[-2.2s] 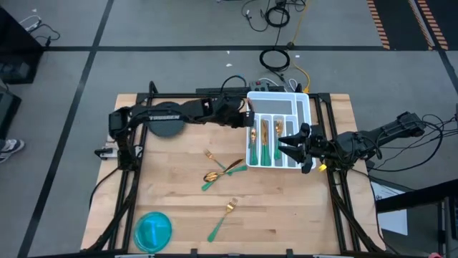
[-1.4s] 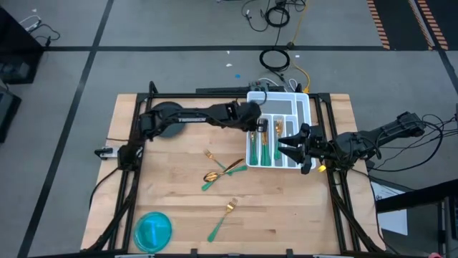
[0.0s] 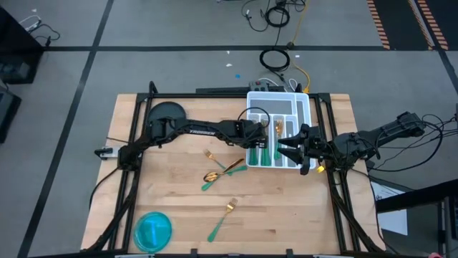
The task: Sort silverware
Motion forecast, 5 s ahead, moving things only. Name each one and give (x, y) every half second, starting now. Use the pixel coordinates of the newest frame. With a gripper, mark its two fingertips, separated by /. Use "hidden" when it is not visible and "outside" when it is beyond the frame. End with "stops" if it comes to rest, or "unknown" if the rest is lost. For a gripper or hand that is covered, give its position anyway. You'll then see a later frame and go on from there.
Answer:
robot's left gripper: (253, 142)/(253, 143) (253, 143)/(253, 143) (254, 145)/(258, 146) (252, 144)/(258, 145) (257, 133)/(262, 136) (227, 151)/(227, 158) (227, 159)/(227, 166) (213, 165)/(214, 171) (220, 168)/(221, 174) (220, 170)/(220, 176) (219, 174)/(219, 175)

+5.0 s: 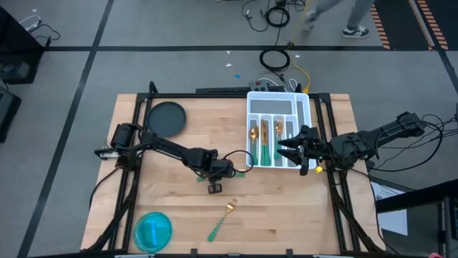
gold spoon with green handle: (223, 174) (221, 175) (223, 160) (233, 120) (239, 115) (234, 114) (233, 113) stops
robot's left gripper: (219, 174)/(219, 175) (219, 173)/(219, 174) (215, 181)/(215, 181) (248, 129)/(247, 129) (249, 118)/(248, 119) (240, 115)/(240, 116) (241, 118)/(240, 119) (240, 116)/(240, 117) stops
robot's right gripper: (278, 150)/(278, 143) (277, 150)/(278, 143) (277, 152)/(278, 145) (278, 148)/(279, 141) (292, 117)/(289, 115) (279, 117)/(275, 118) (261, 120)/(254, 120) (248, 125)/(242, 125) (245, 121)/(244, 121) (246, 118)/(243, 118) (244, 117)/(242, 116)

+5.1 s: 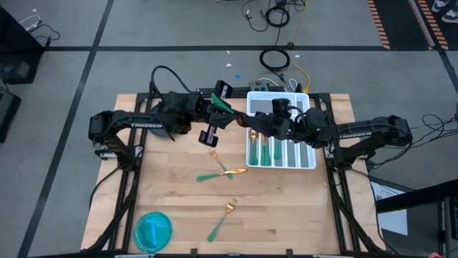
gold spoon with green handle: (233, 110) (231, 109) (233, 103) (238, 103) (229, 118) (228, 133) (235, 147) (241, 161) (249, 167) (257, 157) (255, 147)
robot's left gripper: (239, 115)/(239, 116) (241, 107)/(240, 111) (244, 103)/(239, 116) (236, 100)/(231, 114) (206, 103)/(205, 116) (184, 103)/(184, 116) (183, 107)/(183, 119) stops
robot's right gripper: (244, 117)/(242, 117) (243, 117)/(243, 117) (243, 116)/(243, 116) (256, 111)/(256, 111) (247, 127)/(247, 127) (247, 138)/(247, 138) (242, 157)/(242, 157) (258, 160)/(258, 160) (269, 158)/(269, 158) (272, 145)/(272, 145) (263, 130)/(263, 130)

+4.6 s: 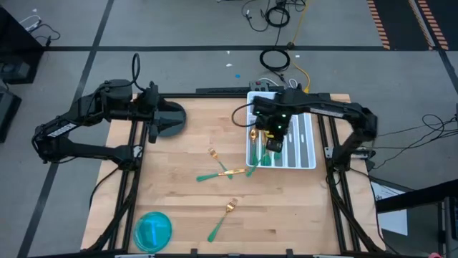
gold spoon with green handle: (258, 156) (255, 146) (257, 144) (258, 143) (259, 143) (259, 143) (255, 142) (253, 142) stops
robot's right gripper: (273, 144)/(273, 144) (261, 129)/(261, 129) (262, 122)/(262, 122) (260, 125)/(260, 125) (259, 126)/(259, 126) (260, 125)/(260, 125) (253, 122)/(253, 122) (253, 123)/(253, 123) (253, 128)/(253, 128) (252, 124)/(252, 121) (252, 124)/(252, 119)

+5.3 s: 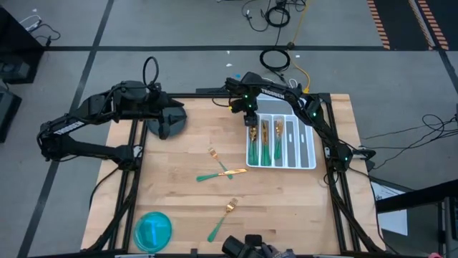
large gold fork with green handle: (223, 220) (223, 220) (223, 220) (223, 220) (223, 220) (223, 220) (223, 220) (223, 220) (223, 218) (220, 209) (224, 189)
robot's left gripper: (184, 105)/(187, 116) (183, 105)/(186, 117) (185, 110)/(187, 121) (191, 122)/(190, 135) (190, 134)/(187, 148) (189, 136)/(186, 149) (188, 137)/(186, 149) (188, 137)/(185, 149) (188, 136)/(186, 148) (188, 133)/(187, 146) (188, 128)/(188, 141)
robot's right gripper: (250, 122)/(250, 116) (250, 116)/(250, 110) (248, 126)/(248, 117) (246, 158)/(245, 147) (234, 185)/(229, 176) (226, 191)/(221, 183) (225, 204)/(219, 197) (231, 213)/(225, 206) (232, 210)/(226, 204) (230, 207)/(230, 206) (235, 186)/(235, 186)

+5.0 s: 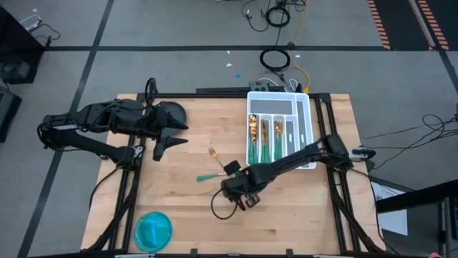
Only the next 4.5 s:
large gold fork with green handle: (224, 189) (237, 154) (243, 154) (249, 154) (250, 154) (247, 153) (246, 155) (246, 155) (245, 155) (245, 151)
robot's left gripper: (188, 128)/(188, 141) (189, 128)/(189, 140) (221, 142)/(215, 154) (236, 151)/(227, 155) (244, 157)/(239, 158) (247, 157)/(240, 158) (246, 161)/(241, 162) (245, 163)/(244, 163) (244, 163)/(244, 163) (246, 158)/(246, 158)
robot's right gripper: (235, 186)/(235, 186) (250, 149)/(250, 149) (256, 135)/(256, 135) (264, 139)/(264, 139) (264, 137)/(264, 137) (262, 137)/(262, 137) (260, 138)/(260, 138) (259, 139)/(259, 139) (258, 136)/(257, 135) (262, 125)/(264, 117)

